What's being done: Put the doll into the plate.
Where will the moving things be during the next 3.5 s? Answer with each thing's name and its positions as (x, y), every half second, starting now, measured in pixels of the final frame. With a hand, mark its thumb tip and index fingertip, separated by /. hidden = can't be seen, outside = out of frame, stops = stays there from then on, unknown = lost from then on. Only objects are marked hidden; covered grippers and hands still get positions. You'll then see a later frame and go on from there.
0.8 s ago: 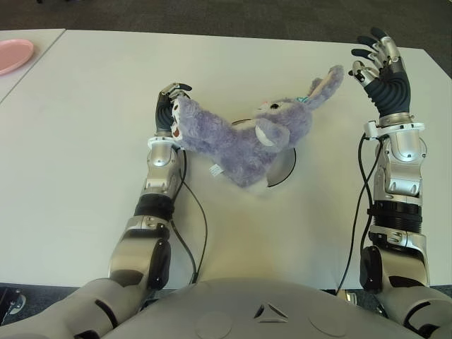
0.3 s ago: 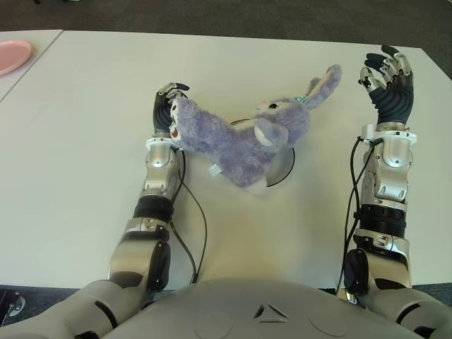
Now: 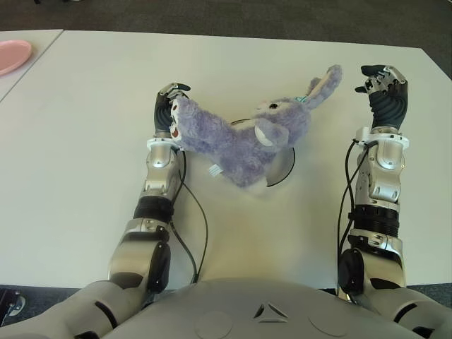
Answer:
right robot hand: (355, 90)/(362, 69) (352, 101)/(359, 80) (348, 111)/(359, 85) (340, 115)/(349, 90) (332, 118)/(340, 94) (326, 119)/(333, 96) (321, 124)/(329, 101) (316, 127)/(324, 105)

